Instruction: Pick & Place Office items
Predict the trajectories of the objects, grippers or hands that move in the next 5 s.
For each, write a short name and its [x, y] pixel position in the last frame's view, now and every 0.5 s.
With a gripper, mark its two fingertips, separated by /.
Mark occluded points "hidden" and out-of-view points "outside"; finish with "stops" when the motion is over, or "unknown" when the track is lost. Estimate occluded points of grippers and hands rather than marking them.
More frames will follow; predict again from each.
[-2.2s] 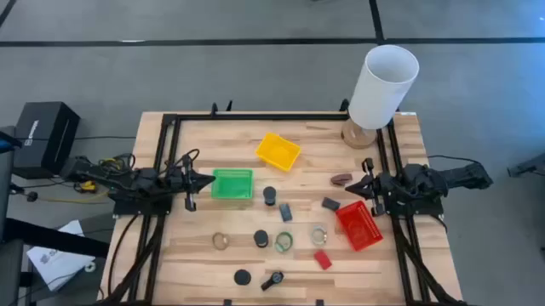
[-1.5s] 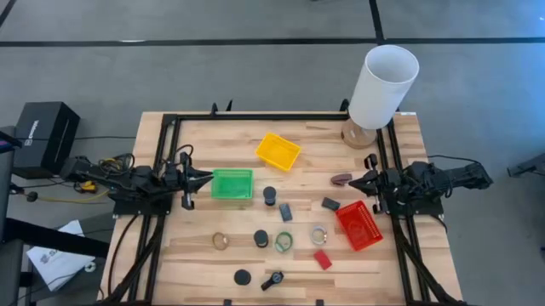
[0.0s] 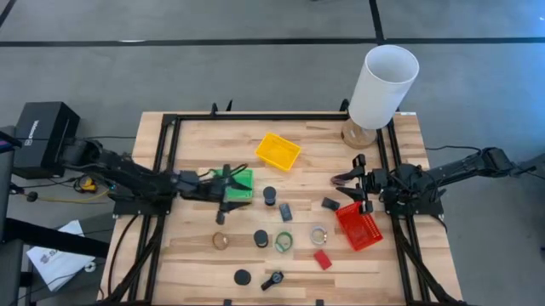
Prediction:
tall jar with black lid: [270, 196] [270, 196] [270, 196] [270, 196] [267, 192] [259, 182] [250, 172] [231, 174] [221, 176] stops
robot's left gripper: [254, 189]/[253, 202] [273, 184]/[272, 201] [275, 183]/[275, 200] [275, 187]/[274, 202] [274, 188]/[273, 199] [274, 184]/[274, 196] [252, 162]/[253, 175] [229, 161]/[232, 172] [221, 168]/[225, 178] [219, 165]/[225, 177] [221, 156]/[227, 170]

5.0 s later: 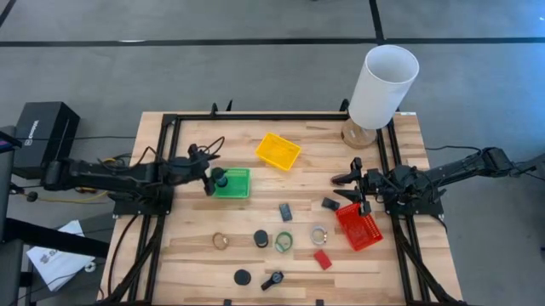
gold bracelet: [221, 241] [221, 241] [221, 241] [221, 241] [221, 241] [221, 237] [230, 220] [245, 196] [258, 178] [270, 160] [278, 150]
robot's left gripper: [221, 156]/[227, 170] [227, 166]/[230, 182] [232, 196]/[231, 213] [230, 219]/[226, 234] [223, 231]/[220, 243] [224, 230]/[223, 233] [238, 218]/[238, 218] [250, 186]/[250, 186] [259, 170]/[259, 171] [283, 145]/[283, 145] [284, 145]/[284, 145]

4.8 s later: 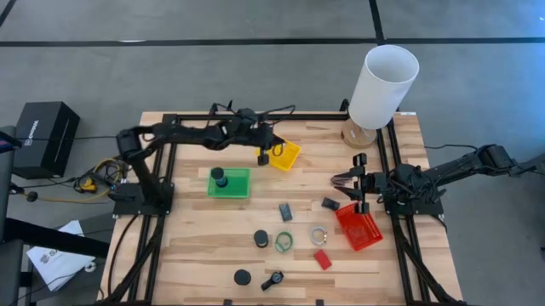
robot's left gripper: [284, 143]/[284, 143] [282, 143]/[283, 145] [278, 141]/[279, 147] [281, 135]/[282, 143] [265, 135]/[266, 142] [246, 163]/[247, 168] [238, 162]/[238, 168] stops
robot's right gripper: [334, 186]/[334, 177] [334, 186]/[334, 177] [334, 187]/[334, 177] [330, 189]/[329, 180] [321, 186]/[320, 177] [305, 183]/[306, 171] [298, 189]/[299, 177] [307, 196]/[309, 185] [308, 197]/[310, 186] [315, 198]/[318, 188] [321, 202]/[324, 192]

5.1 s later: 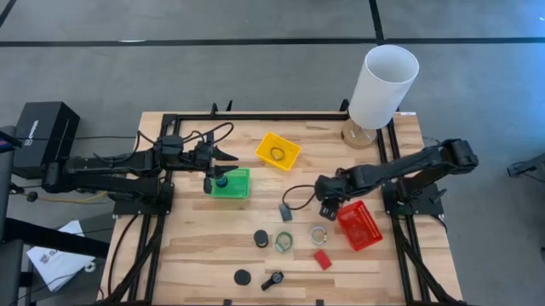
robot's right gripper: [325, 203]/[329, 193] [330, 206]/[335, 197] [328, 210]/[334, 199] [327, 213]/[334, 203] [327, 213]/[334, 202] [328, 210]/[332, 204] [332, 211]/[335, 203] [354, 226]/[359, 219] [354, 232]/[360, 226] [355, 229]/[361, 223] [354, 236]/[363, 226]

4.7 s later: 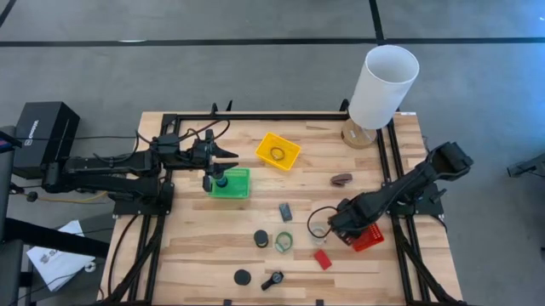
robot's left gripper: [239, 156]/[239, 163] [239, 155]/[239, 161] [240, 155]/[240, 162] [240, 156]/[240, 162] [250, 179]/[249, 185] [258, 202]/[252, 213] [270, 219]/[260, 234] [275, 235]/[264, 249] [274, 240]/[264, 255] [279, 234]/[274, 252] [274, 234]/[270, 251]
robot's right gripper: [355, 232]/[363, 223] [352, 248]/[358, 238] [322, 230]/[322, 216] [321, 198]/[321, 184] [315, 188]/[316, 175] [314, 175]/[316, 162] [314, 172]/[316, 159] [314, 168]/[317, 154] [312, 168]/[315, 154] [302, 170]/[305, 156] [290, 173]/[292, 159]

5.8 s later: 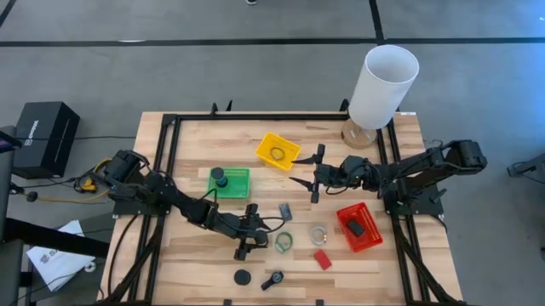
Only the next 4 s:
small clear pot with black lid: [261, 241] [261, 241] [264, 240] [270, 251] [267, 256] stops
robot's left gripper: [270, 231]/[267, 247] [270, 233]/[267, 246] [270, 231]/[268, 243] [258, 210]/[257, 221] [259, 212]/[258, 226] [263, 220]/[262, 234] [263, 221]/[262, 234] [263, 230]/[259, 243] [263, 231]/[253, 243]

